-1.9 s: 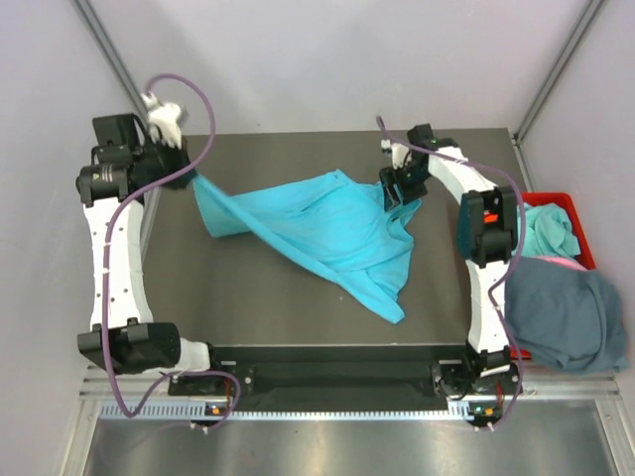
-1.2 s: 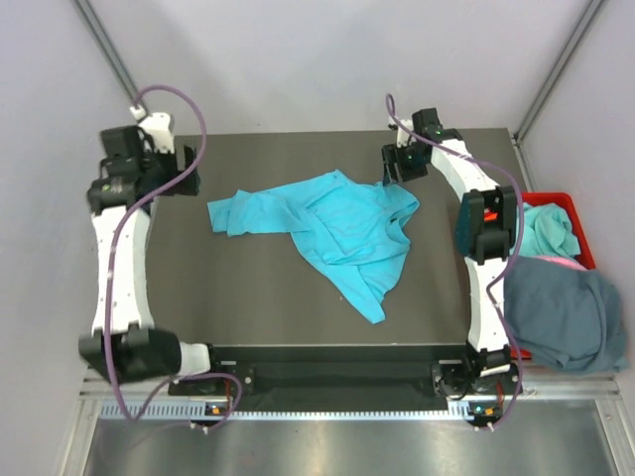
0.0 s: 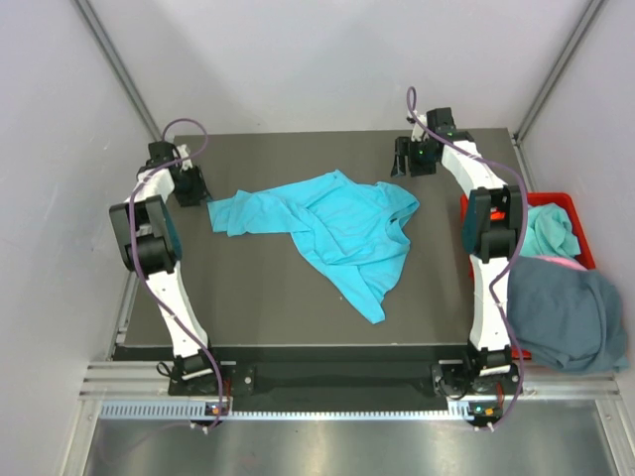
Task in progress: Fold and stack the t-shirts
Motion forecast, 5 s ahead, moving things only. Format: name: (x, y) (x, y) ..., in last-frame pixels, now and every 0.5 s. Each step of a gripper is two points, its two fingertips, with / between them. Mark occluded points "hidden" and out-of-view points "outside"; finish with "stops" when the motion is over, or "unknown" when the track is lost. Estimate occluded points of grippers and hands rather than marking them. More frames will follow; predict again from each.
turquoise t-shirt: (336, 230) (336, 230) (336, 230) (336, 226) (337, 219) (338, 215) (341, 211) (344, 198) (348, 185) (352, 176) (360, 184)
robot's left gripper: (201, 204)/(212, 200) (209, 202)/(211, 201) (211, 200)/(211, 200) (206, 167)/(206, 167) (197, 140)/(197, 140) (212, 173)/(212, 173) (214, 178)/(214, 178) (216, 180)/(216, 180) (214, 175)/(214, 175) (195, 130)/(195, 130) (163, 111)/(163, 111)
robot's right gripper: (393, 176)/(411, 175) (392, 179)/(410, 178) (393, 190)/(397, 190) (405, 167)/(406, 167) (406, 171)/(408, 171) (382, 181)/(393, 180) (381, 188)/(390, 187) (380, 190)/(386, 189) (392, 182)/(392, 182) (445, 81)/(446, 81) (490, 105)/(491, 105)

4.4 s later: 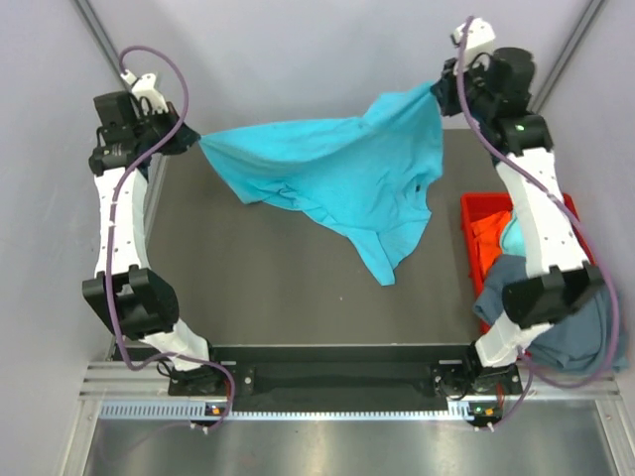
turquoise t-shirt: (350, 175) (358, 183) (366, 191) (369, 199) (355, 211) (341, 223) (332, 232) (327, 222) (326, 212) (328, 220) (329, 225)
robot's left gripper: (199, 136)/(199, 136) (169, 112)/(169, 112) (137, 106)/(137, 106) (110, 100)/(110, 100) (122, 118)/(122, 118) (183, 165)/(183, 165) (207, 162)/(207, 162) (211, 147)/(211, 147) (215, 141)/(215, 141) (212, 170)/(212, 170) (206, 166)/(206, 166)
robot's right gripper: (433, 88)/(434, 88) (477, 105)/(477, 105) (542, 82)/(543, 82) (602, 84)/(603, 84) (578, 82)/(579, 82) (477, 118)/(477, 118) (412, 129)/(413, 129) (419, 130)/(420, 130) (426, 122)/(427, 122) (427, 151)/(427, 151) (431, 154)/(431, 154)

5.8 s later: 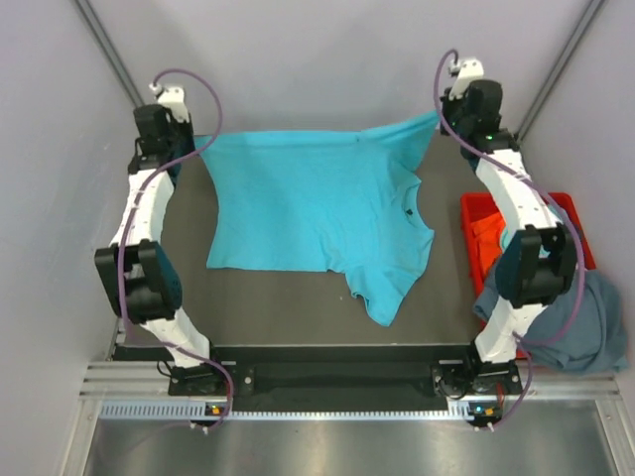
turquoise t-shirt: (327, 206) (343, 161) (352, 190) (326, 218) (320, 228) (318, 217) (319, 186) (331, 152) (334, 190) (321, 224) (322, 231)
robot's left gripper: (192, 139)/(192, 139) (137, 109)/(137, 109) (97, 114)/(97, 114) (166, 142)/(166, 142) (201, 168)/(201, 168) (201, 149)/(201, 149) (187, 121)/(187, 121) (129, 95)/(129, 95) (88, 94)/(88, 94) (187, 165)/(187, 165) (204, 166)/(204, 166)
robot's right gripper: (443, 114)/(444, 114) (531, 75)/(531, 75) (598, 74)/(598, 73) (482, 86)/(483, 85) (432, 134)/(432, 134) (427, 118)/(427, 118) (440, 95)/(440, 95) (540, 63)/(540, 63) (561, 47)/(562, 47) (452, 114)/(452, 114) (429, 131)/(429, 131)

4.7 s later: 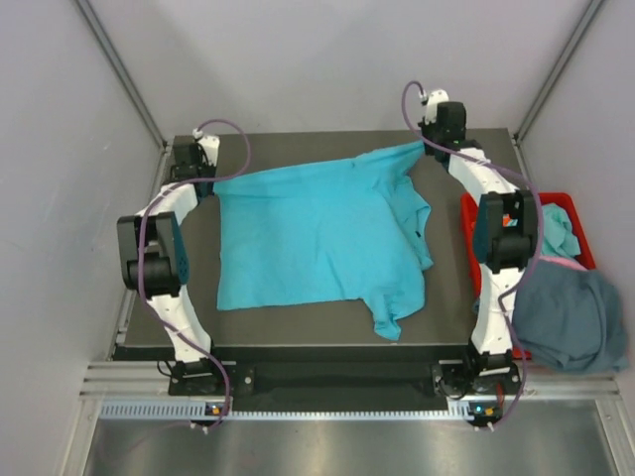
turquoise t-shirt: (323, 238) (321, 224) (322, 228) (323, 231) (327, 241) (330, 245) stops
robot's left gripper: (204, 185)/(204, 185) (201, 156)/(201, 156) (204, 153)/(204, 153) (198, 168)/(198, 168) (202, 195)/(202, 195) (202, 206)/(202, 206) (185, 196)/(207, 197) (208, 213)/(224, 213) (221, 223)/(231, 222) (224, 226)/(231, 226) (225, 225)/(225, 225)
robot's right gripper: (432, 140)/(432, 140) (429, 126)/(429, 126) (432, 130)/(433, 130) (442, 145)/(443, 144) (439, 174)/(440, 174) (438, 187)/(438, 187) (422, 184)/(434, 179) (407, 176)/(418, 172) stops

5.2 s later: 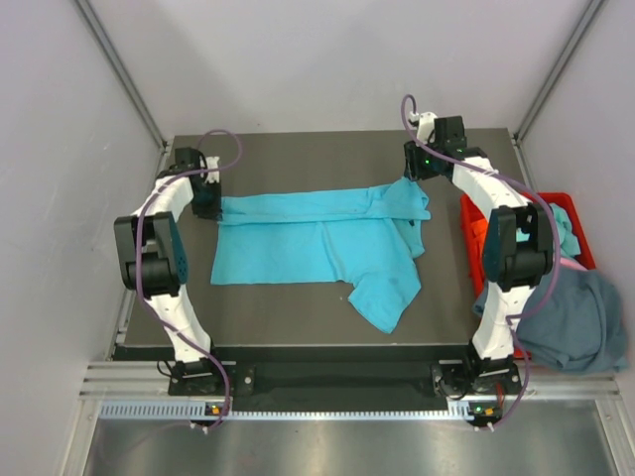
robot's left gripper: (221, 219)/(221, 219) (217, 216)/(217, 216) (208, 218)/(225, 217) (223, 224)/(238, 223) (224, 226)/(238, 225) (224, 226)/(238, 225) (225, 228)/(239, 227) (225, 230)/(240, 229) (225, 230)/(239, 229) (217, 218)/(231, 217) (217, 199)/(231, 198)
robot's right gripper: (406, 175)/(417, 171) (406, 175)/(417, 171) (405, 177)/(416, 174) (403, 175)/(413, 172) (404, 174)/(411, 172) (407, 182)/(407, 181) (410, 172)/(411, 172) (403, 200)/(404, 199) (405, 166)/(406, 166) (420, 174)/(420, 174) (427, 173)/(427, 173)

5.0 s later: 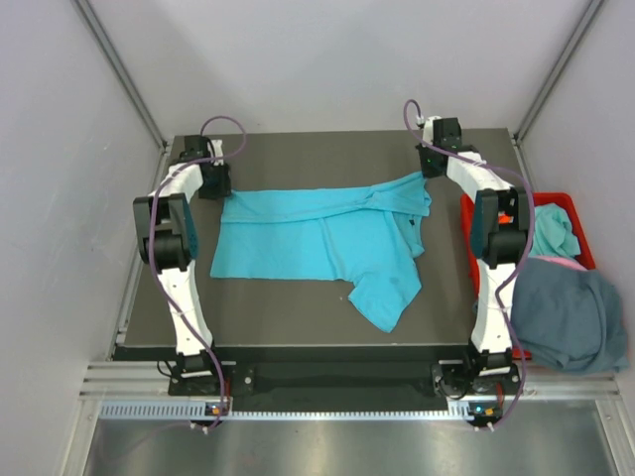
robot's left gripper: (218, 198)/(231, 197) (226, 193)/(226, 193) (222, 183)/(223, 183) (224, 188)/(232, 186) (228, 191)/(231, 190) (227, 187)/(227, 187) (225, 176)/(227, 176) (215, 185)/(228, 182) (227, 227)/(237, 223) stops
robot's right gripper: (427, 173)/(427, 173) (426, 174)/(426, 174) (423, 170)/(423, 170) (422, 171)/(422, 171) (422, 171)/(422, 171) (421, 169)/(422, 169) (416, 165)/(421, 164) (398, 162)/(408, 159) (371, 188)/(380, 185) (377, 189)/(378, 189) (368, 184)/(369, 184)

